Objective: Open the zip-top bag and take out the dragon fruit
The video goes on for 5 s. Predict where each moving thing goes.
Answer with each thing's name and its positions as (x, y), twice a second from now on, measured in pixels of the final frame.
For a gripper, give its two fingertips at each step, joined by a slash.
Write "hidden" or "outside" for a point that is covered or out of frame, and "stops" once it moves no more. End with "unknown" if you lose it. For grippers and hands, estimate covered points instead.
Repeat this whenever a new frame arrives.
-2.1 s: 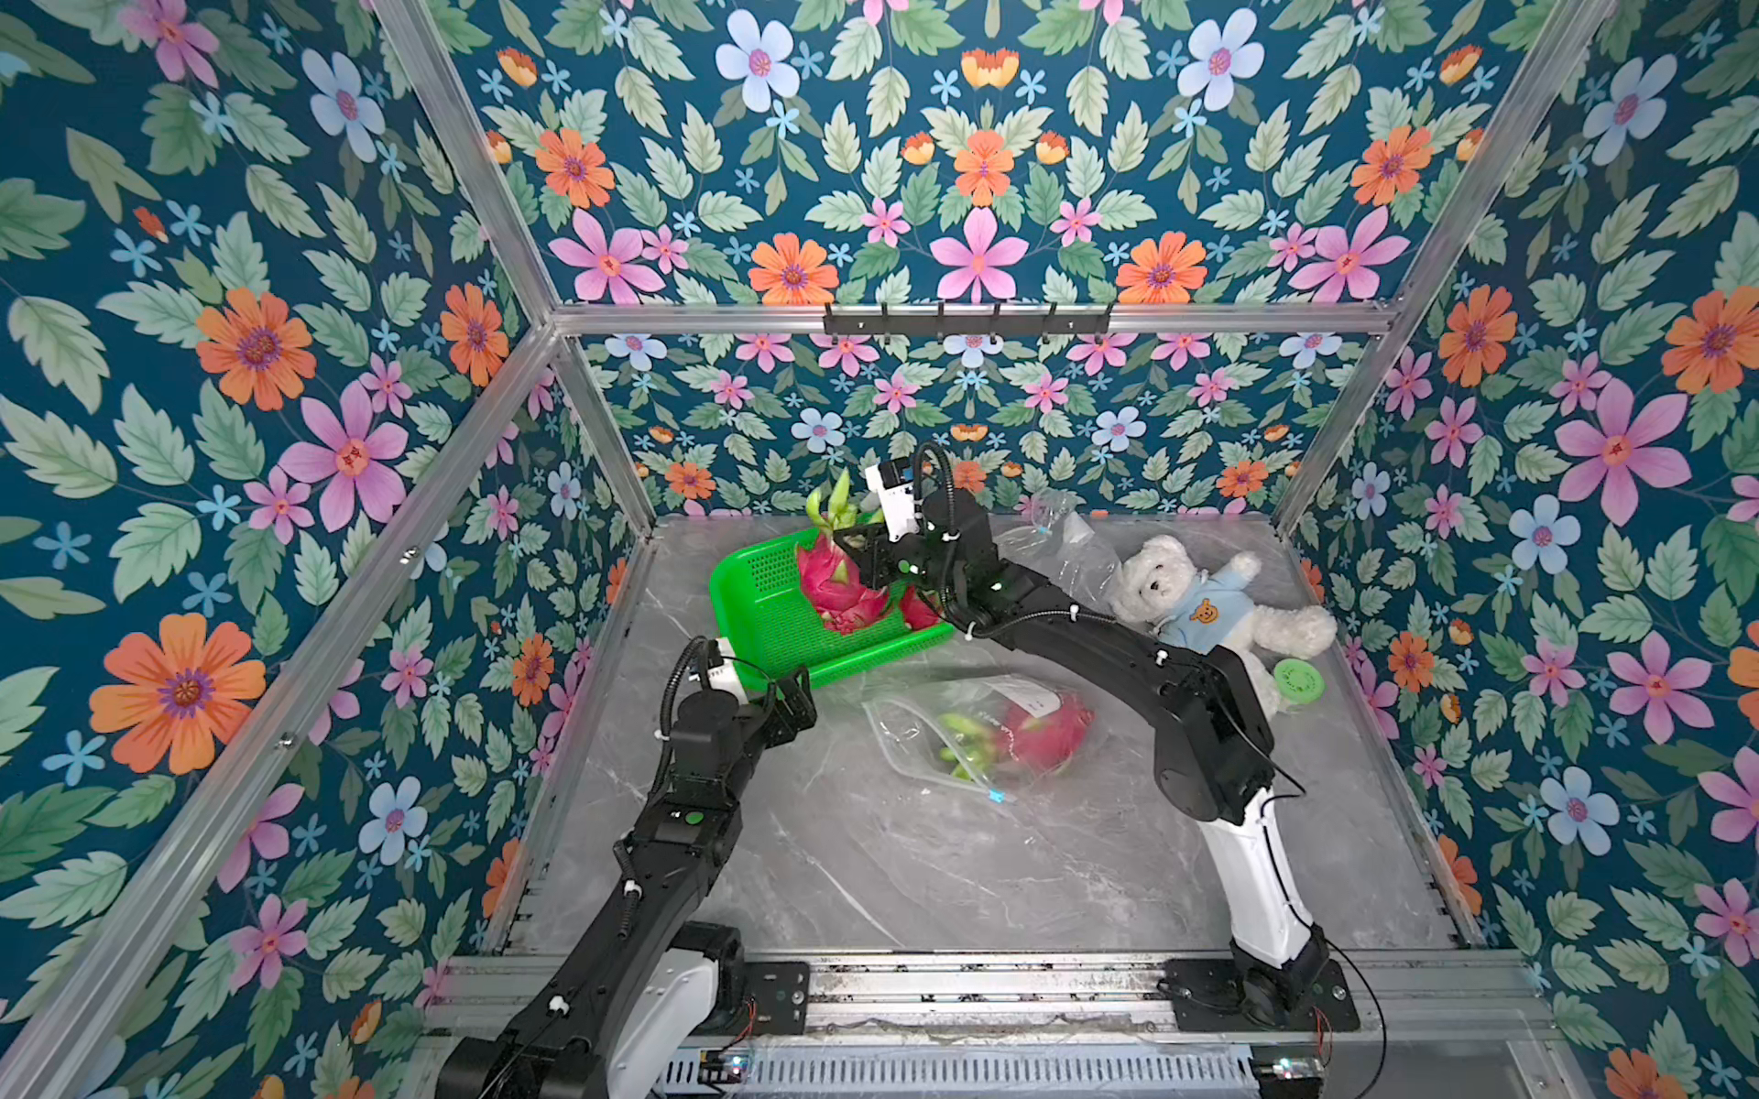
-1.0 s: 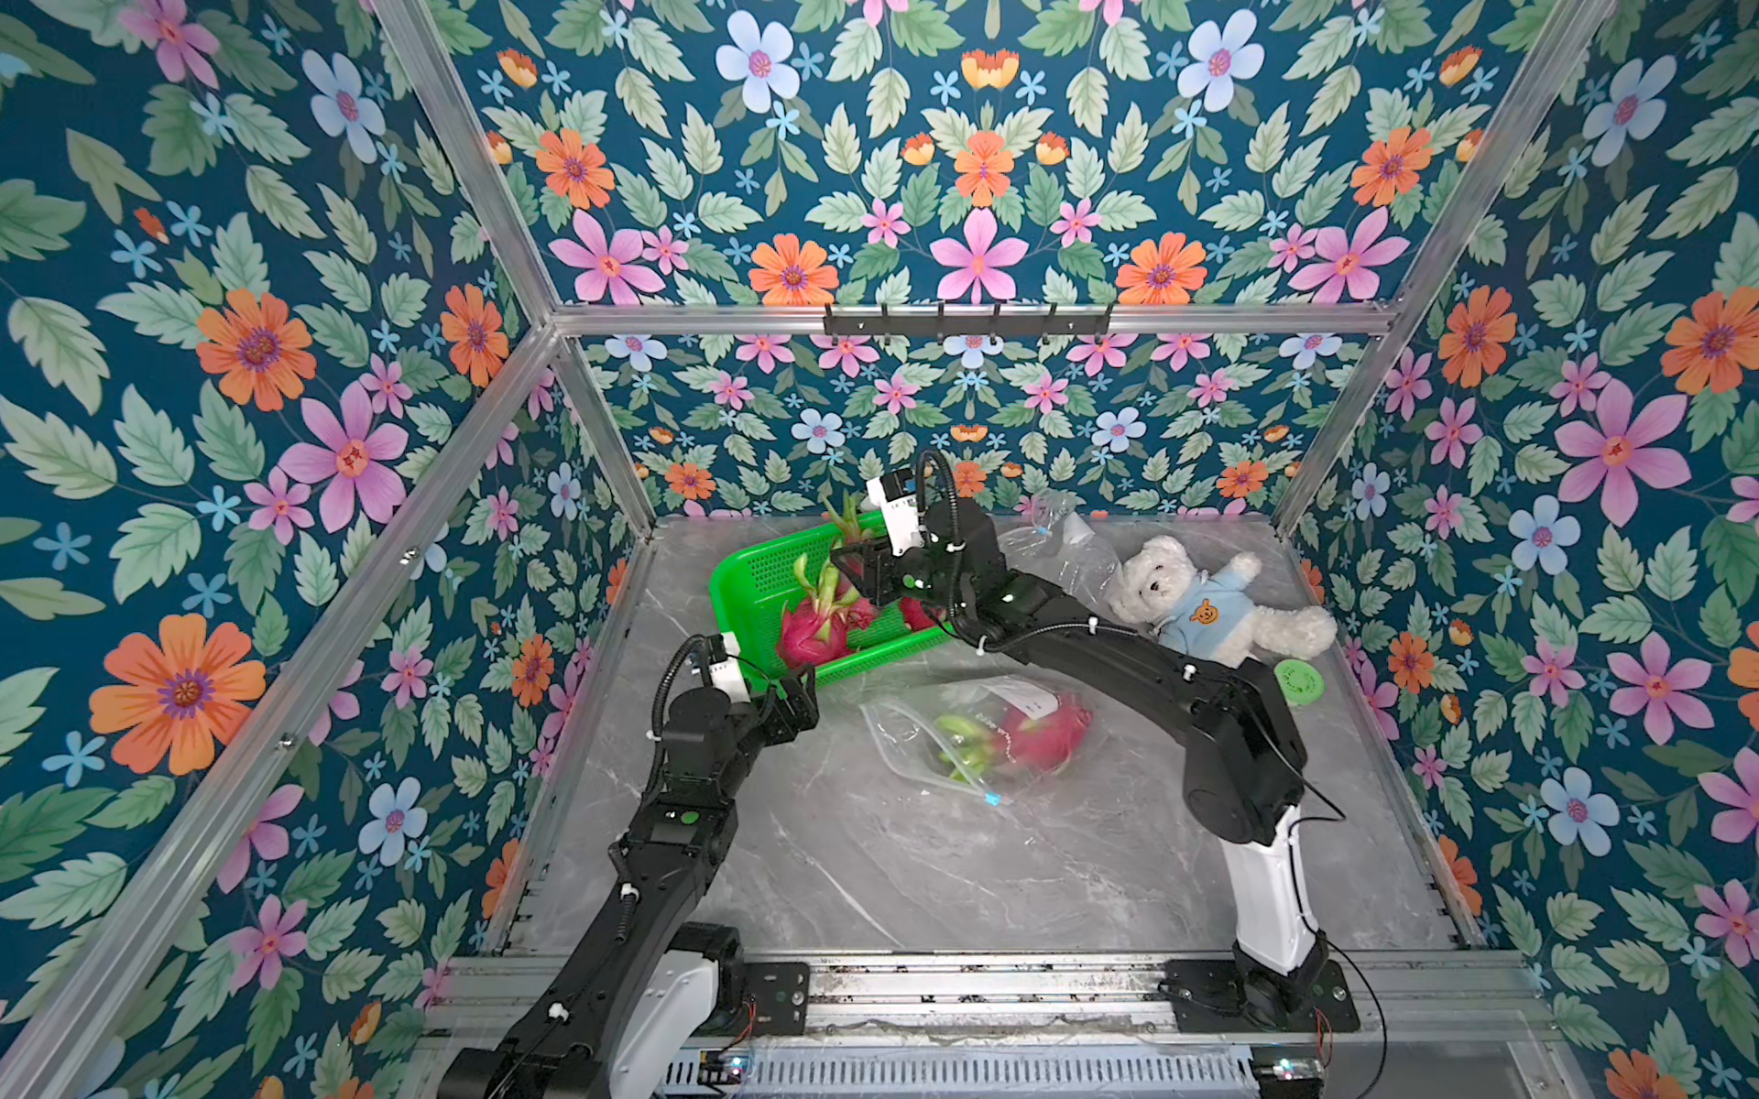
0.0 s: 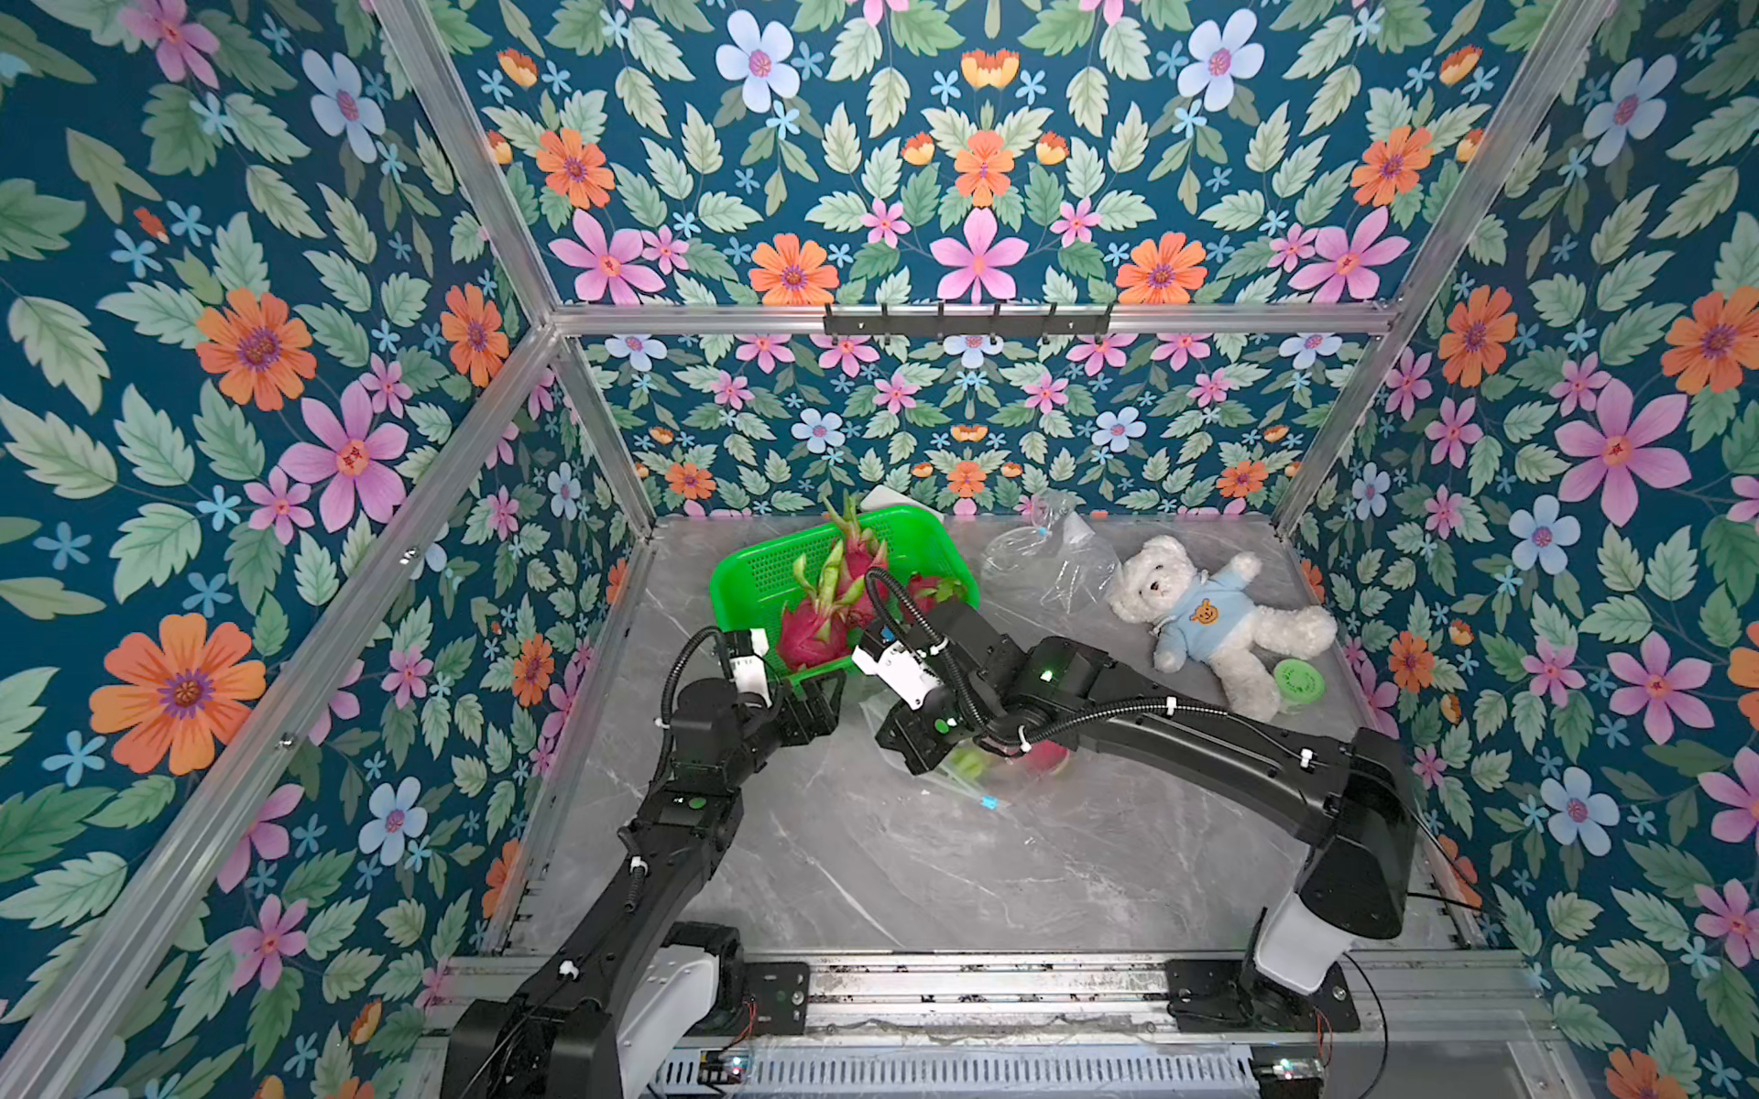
bright pink dragon fruit: (1025, 734) (1025, 734) (1036, 734) (1042, 733) (1044, 731) (1046, 734) (1049, 732) (1043, 721) (1041, 712) stops
clear zip-top bag: (976, 734) (984, 728) (1003, 723) (1011, 723) (1012, 723) (1015, 726) (1016, 725) (1015, 710) stops
robot's left gripper: (791, 684)/(843, 676) (807, 689)/(856, 683) (889, 689)/(925, 693) (938, 661)/(939, 661) (938, 663)/(939, 663) (946, 668)/(947, 667) (944, 667)/(944, 667) stops
robot's right gripper: (882, 738)/(882, 738) (932, 713)/(932, 713) (977, 698)/(977, 698) (988, 721)/(991, 719) (987, 724)/(1000, 710) (1000, 737)/(1017, 715) (1006, 764)/(1024, 738) (1001, 725)/(1020, 695) (1005, 731)/(1021, 703) (1000, 733)/(1016, 703) (1015, 718)/(1016, 716)

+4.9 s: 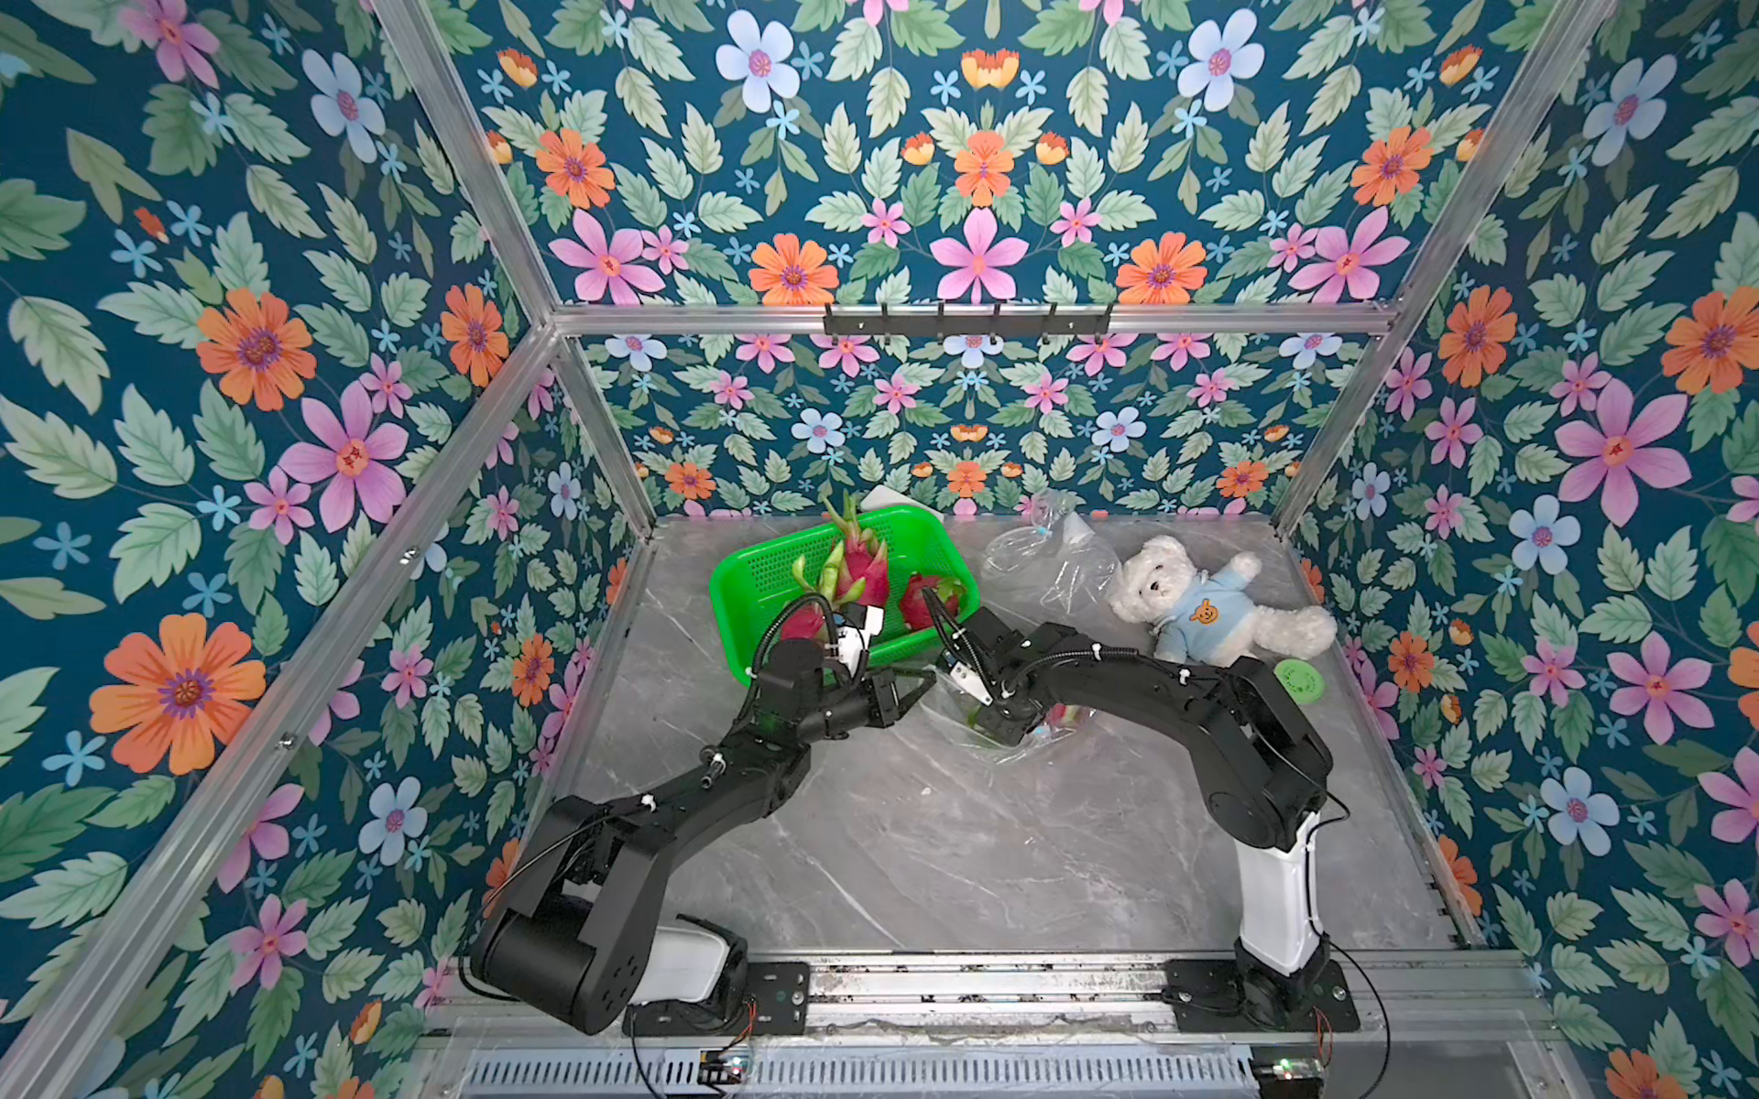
clear zip-top bag: (1014, 701) (1036, 684) (1042, 677) (1044, 673) (1052, 685) (1051, 690) (1053, 696) (1052, 697) (1057, 698) stops
robot's left gripper: (933, 677)/(933, 677) (929, 644)/(946, 646) (911, 674)/(945, 678) (967, 671)/(981, 670) (1000, 669)/(1001, 669) (1005, 662)/(1005, 662) (1015, 664)/(1016, 664) (1019, 666)/(1020, 665) (1009, 652)/(1016, 651) (984, 627)/(1010, 639) (1019, 668)/(1029, 679)
robot's right gripper: (1013, 719)/(1013, 718) (1027, 678)/(1028, 677) (1029, 675)/(1030, 675) (1033, 670)/(1033, 670) (1042, 680)/(1043, 680) (1037, 696)/(1058, 695) (1029, 709)/(1058, 702) (1007, 698)/(1035, 687) (1046, 677)/(1049, 676) (1059, 692)/(1062, 690) (1036, 706)/(1037, 704)

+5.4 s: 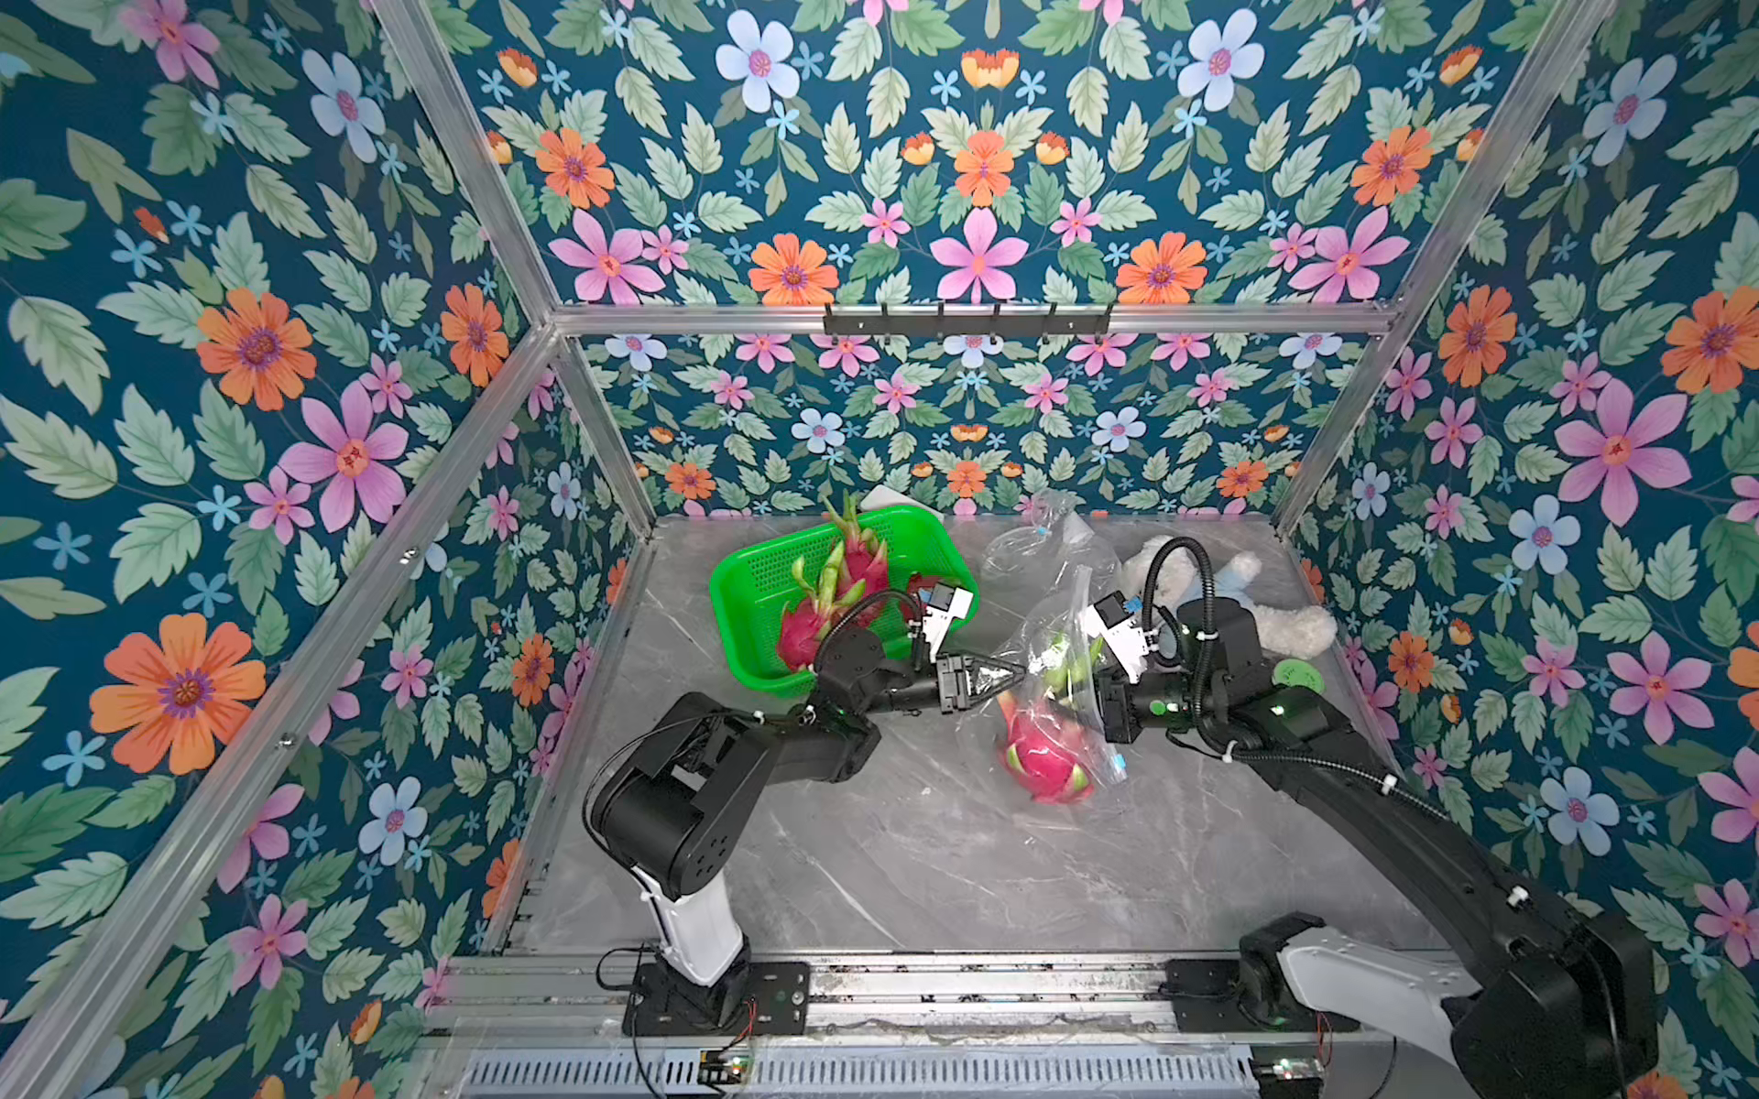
bright pink dragon fruit: (1050, 739) (1073, 723) (1089, 704) (1105, 685) (1108, 667) (1109, 649) (1109, 636) (1100, 643) stops
clear zip-top bag: (1061, 709) (1079, 700) (1089, 690) (1098, 681) (1097, 667) (1094, 652) (1090, 641) (1086, 646) (1081, 650) (1080, 655) (1085, 665)
robot's left gripper: (1022, 670)/(1022, 670) (1029, 679)/(1030, 679) (1024, 683)/(1027, 683) (1024, 689)/(1024, 689) (1023, 692)/(1023, 692) (1025, 690)/(1026, 690) (1021, 696)/(1022, 696) (1020, 698)/(1020, 698) (1014, 705)/(1014, 705) (994, 665)/(1024, 678) (968, 623)/(1008, 647)
robot's right gripper: (1046, 701)/(1048, 700) (1073, 685)/(1076, 684) (1090, 676)/(1094, 675) (1112, 649)/(1115, 648) (1092, 627)/(1095, 627) (1121, 607)/(1125, 606) (1110, 607)/(1119, 605) (1121, 604)/(1131, 603) (1122, 617)/(1131, 615) (1093, 638)/(1099, 635) (1110, 627)/(1116, 626)

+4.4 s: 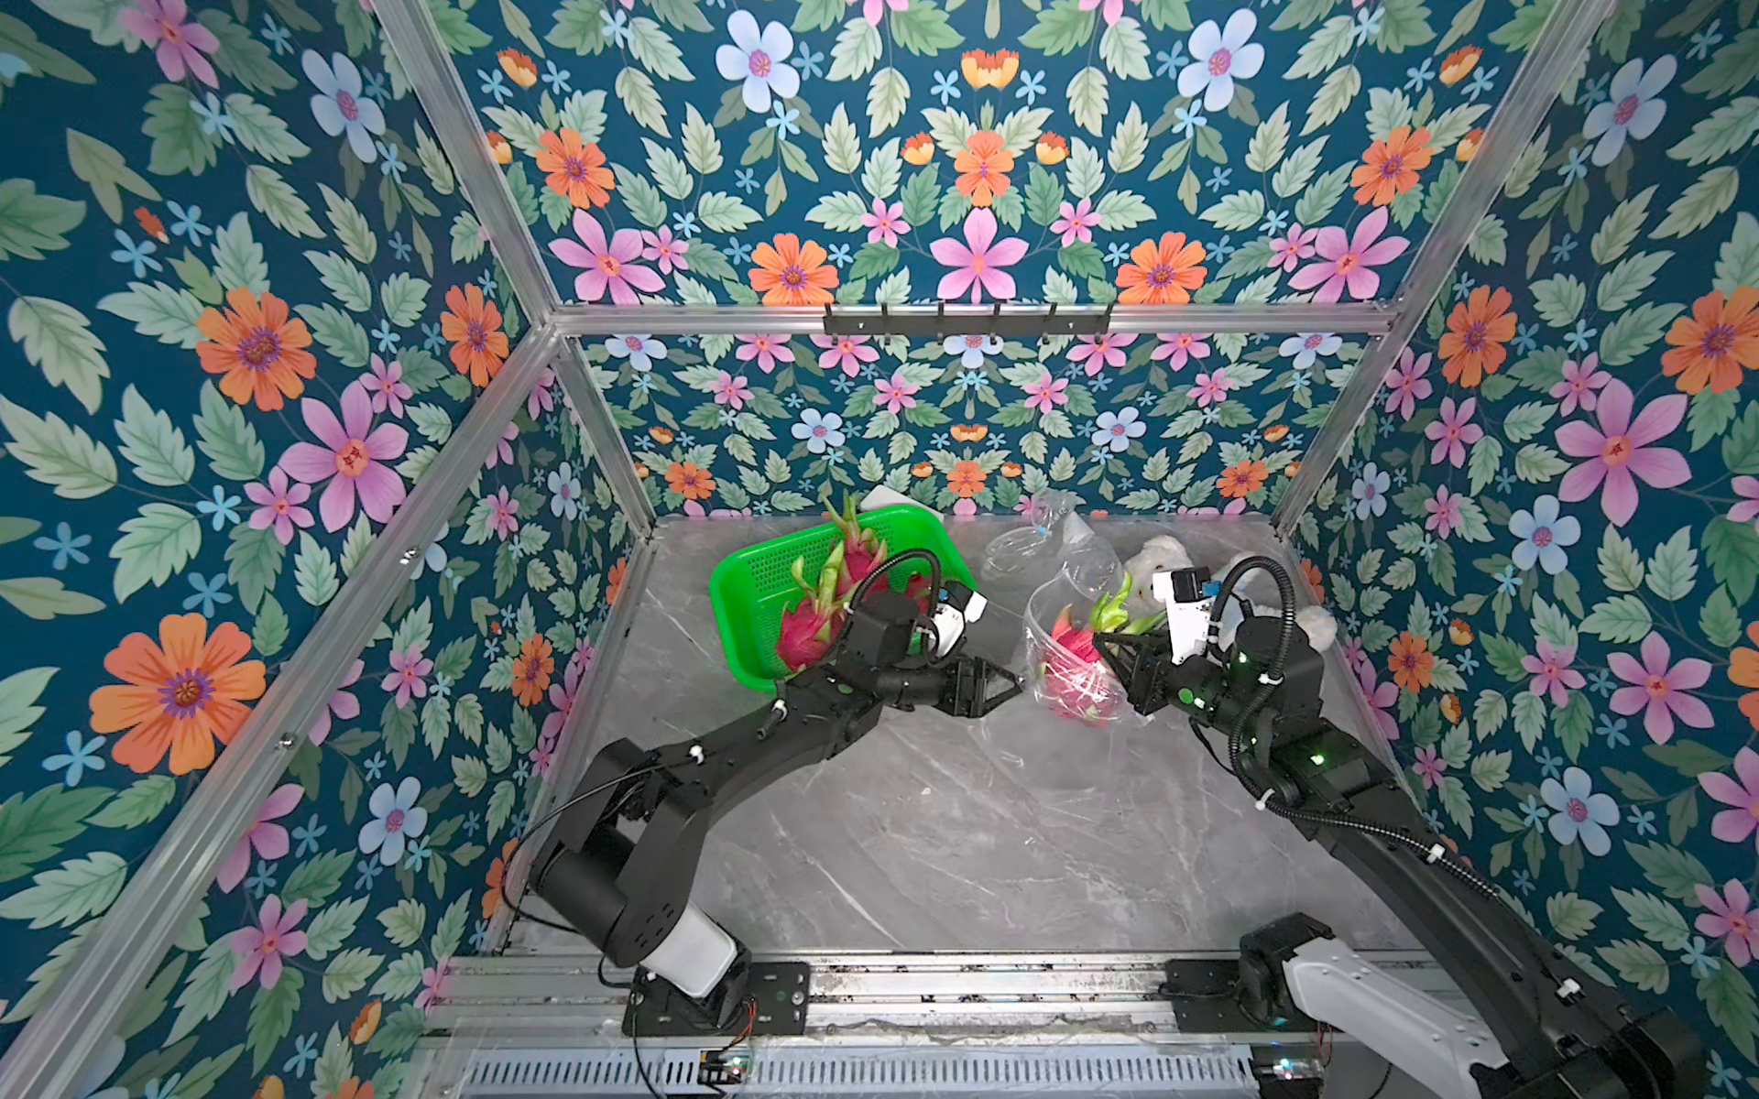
bright pink dragon fruit: (1086, 657) (1099, 651) (1080, 665) (1069, 670) (1074, 676) (1078, 682) (1079, 686) (1078, 688) (1071, 680) (1054, 657) (1035, 624)
clear zip-top bag: (1077, 654) (1088, 659) (1072, 687) (1058, 703) (1065, 709) (1072, 715) (1078, 722) (1083, 731) (1080, 728) (1066, 707) (1053, 694)
robot's left gripper: (998, 678)/(1024, 687) (967, 630)/(1006, 652) (1012, 607)/(1041, 635) (1046, 611)/(1065, 639) (1050, 597)/(1069, 622) (1062, 637)/(1077, 657) (1061, 645)/(1077, 665) (1069, 654)/(1074, 662) (1066, 646)/(1071, 652) (1039, 619)/(1044, 623) (1027, 594)/(1029, 596)
robot's right gripper: (1094, 637)/(1101, 635) (1109, 629)/(1115, 627) (1087, 639)/(1091, 637) (1073, 641)/(1076, 638) (1077, 656)/(1080, 654) (1082, 653)/(1085, 651) (1078, 650)/(1081, 649) (1076, 650)/(1078, 649) (1080, 649)/(1109, 629) (1078, 699)/(1121, 680) (1083, 694)/(1083, 694)

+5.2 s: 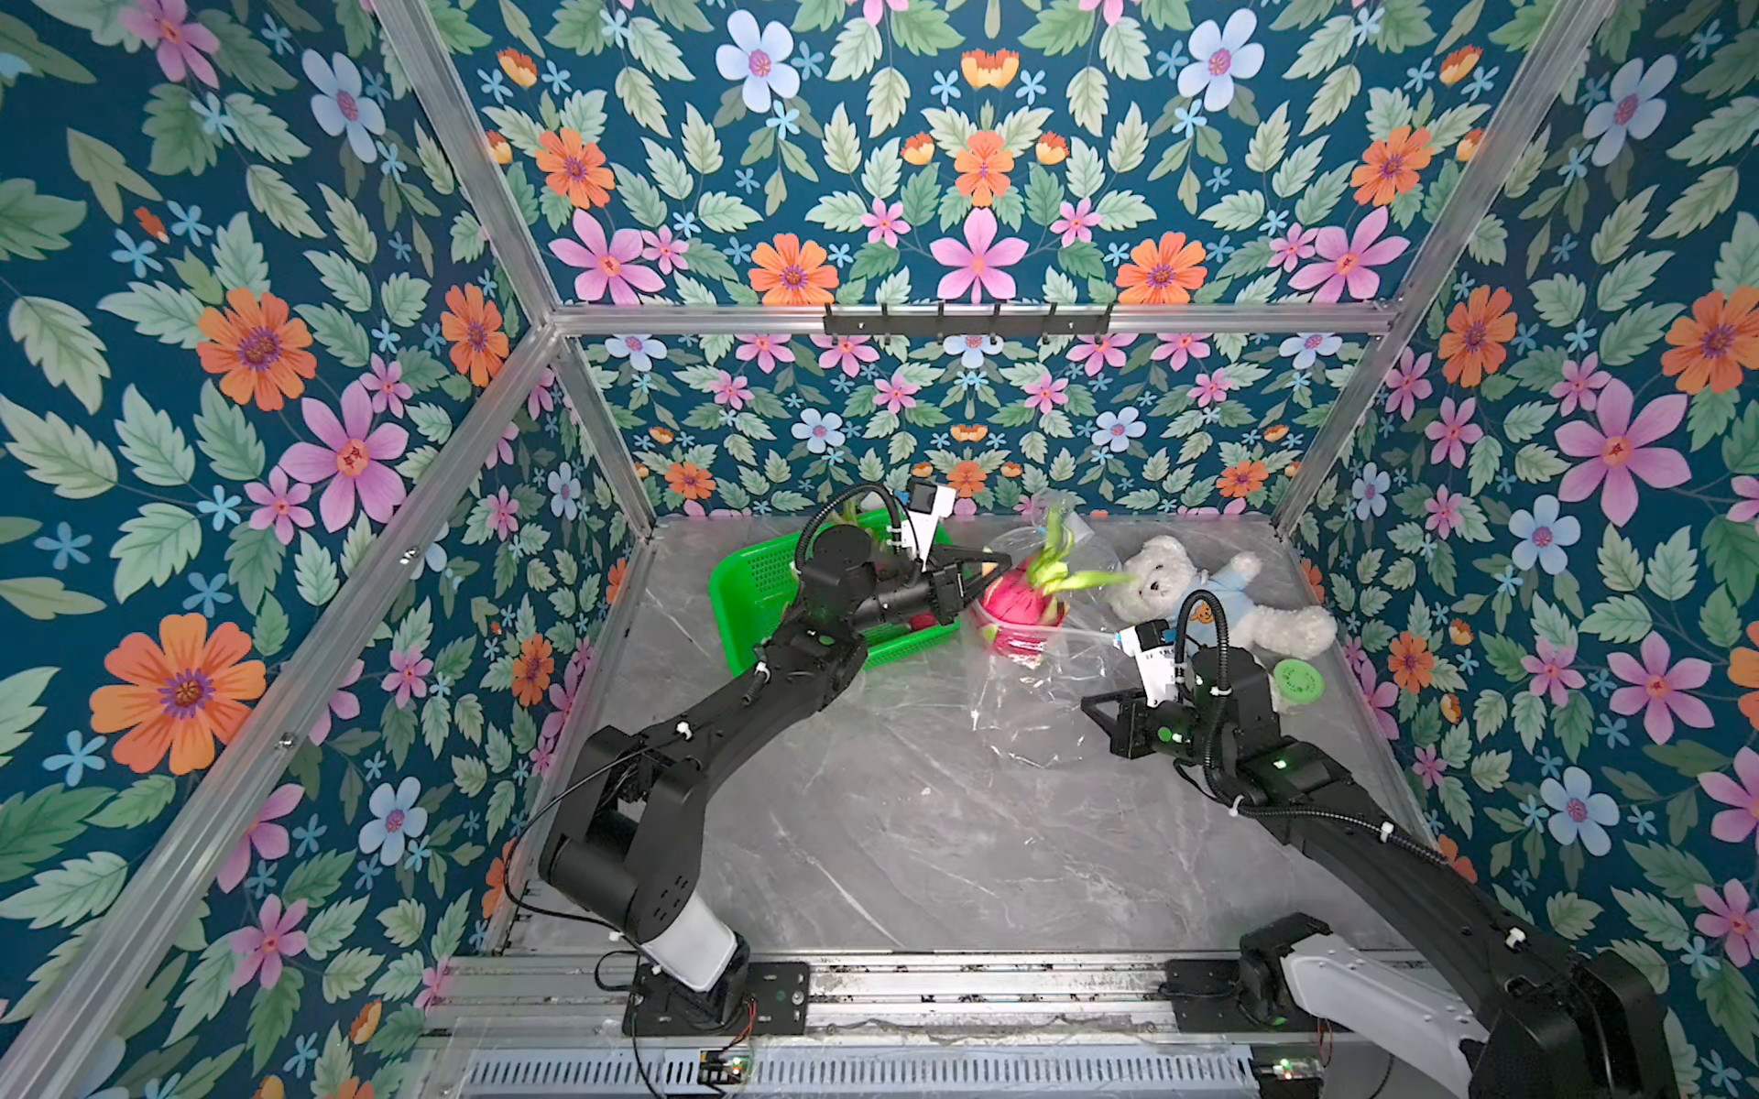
bright pink dragon fruit: (1025, 604) (1017, 607) (1014, 621) (1017, 622) (1020, 624) (1023, 618) (1044, 624) (1097, 604) (1113, 599) (1127, 582) (1119, 560)
clear zip-top bag: (1047, 692) (1044, 679) (1028, 687) (1032, 690) (1036, 692) (1061, 703) (1077, 714) (1108, 691) (1124, 691) (1135, 710) (1142, 712)
robot's left gripper: (1010, 561)/(1011, 562) (1007, 559)/(1008, 560) (1007, 574)/(1007, 575) (1010, 578)/(1011, 579) (1010, 580)/(1011, 581) (1013, 585)/(1014, 585) (1006, 579)/(1024, 594) (999, 622)/(1024, 643) (1058, 666)/(1079, 682) (1098, 718)/(1099, 719) (1032, 672)/(1077, 692)
robot's right gripper: (1082, 705)/(1082, 705) (1095, 686)/(1117, 687) (1114, 670)/(1145, 660) (1042, 649)/(1070, 635) (1025, 607)/(1055, 595) (1024, 587)/(1043, 580) (1049, 582)/(1054, 580) (1120, 564)/(1127, 563) (1137, 560)/(1143, 560) (1156, 537)/(1163, 537) (1151, 513)/(1158, 513)

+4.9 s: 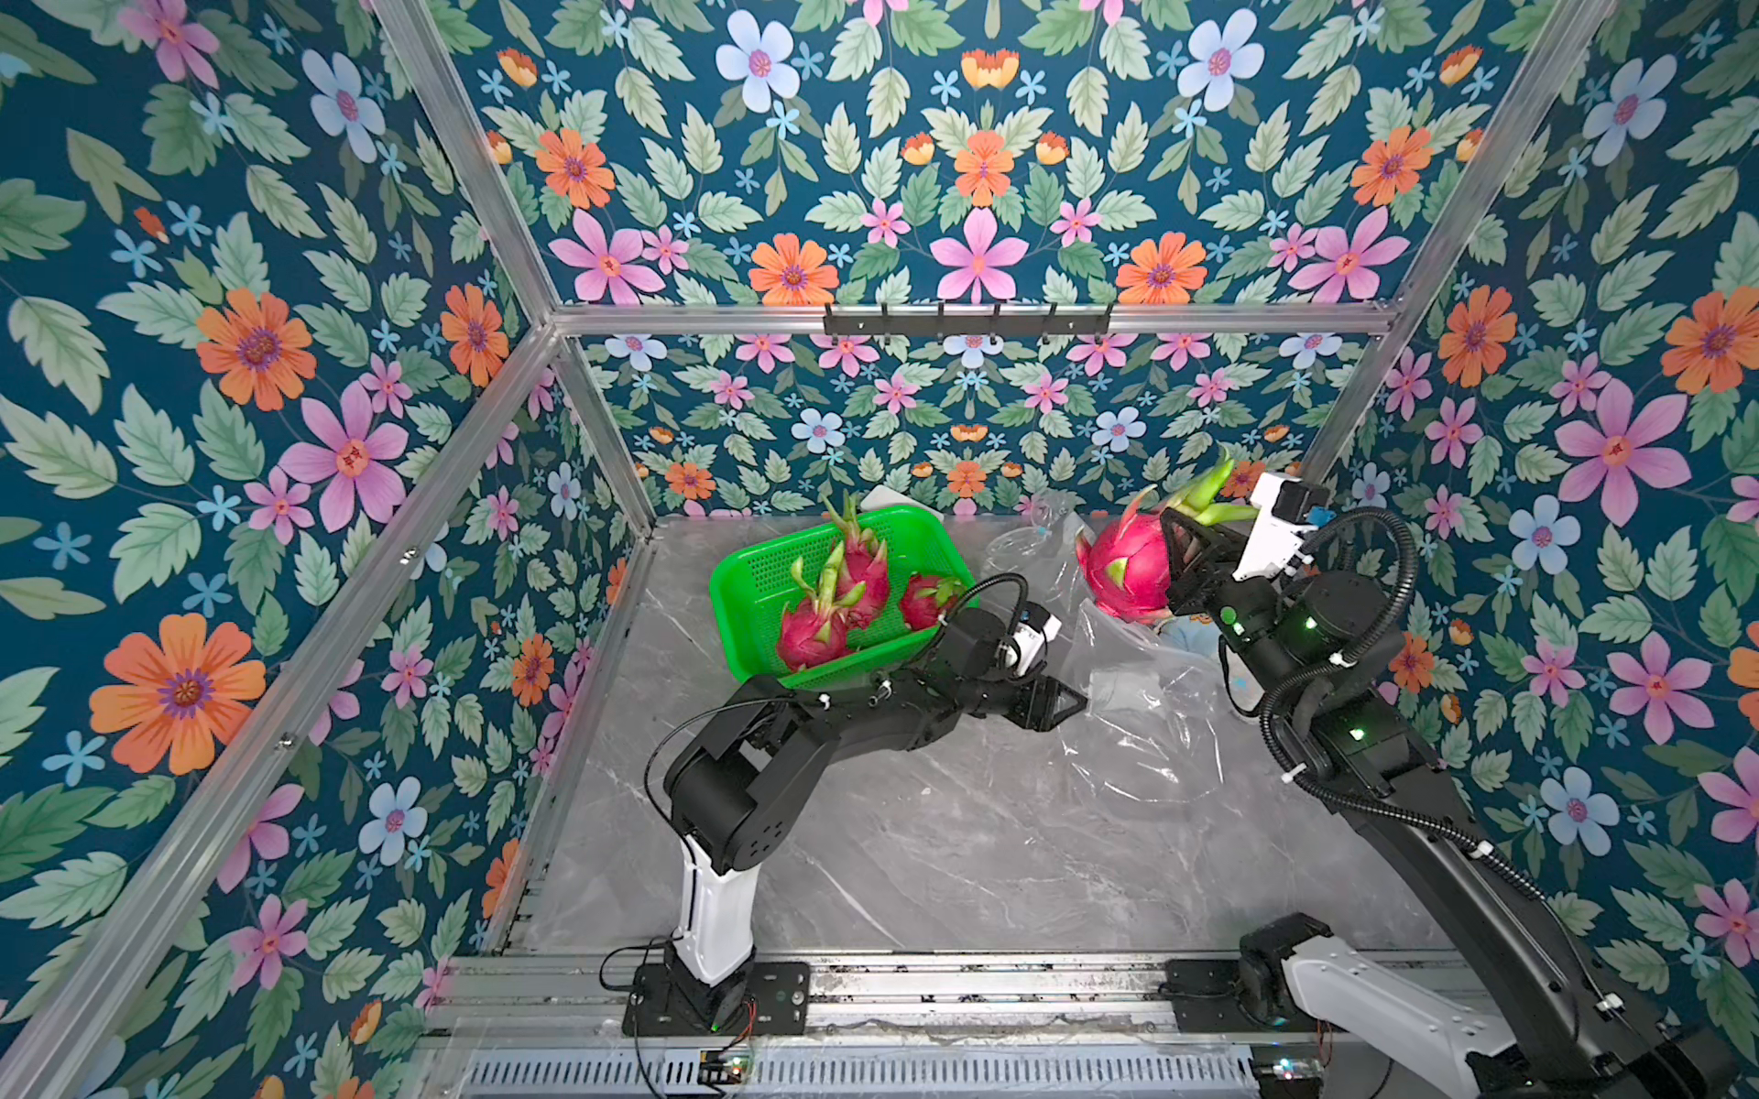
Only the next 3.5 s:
bright pink dragon fruit: (1138, 558) (1046, 570) (954, 583) (896, 593) (891, 600) stops
robot's left gripper: (1058, 690)/(1085, 704) (907, 632)/(962, 642) (775, 651)/(839, 641) (764, 653)/(825, 640) (765, 657)/(825, 644) (735, 665)/(797, 647) (679, 691)/(747, 667) (673, 673)/(741, 655)
robot's right gripper: (1166, 513)/(1174, 513) (1047, 538)/(1054, 537) (939, 547)/(945, 545) (895, 536)/(901, 535) (886, 570)/(894, 567) (928, 550)/(965, 536) (1186, 632)/(1233, 644) (1214, 711)/(1261, 729)

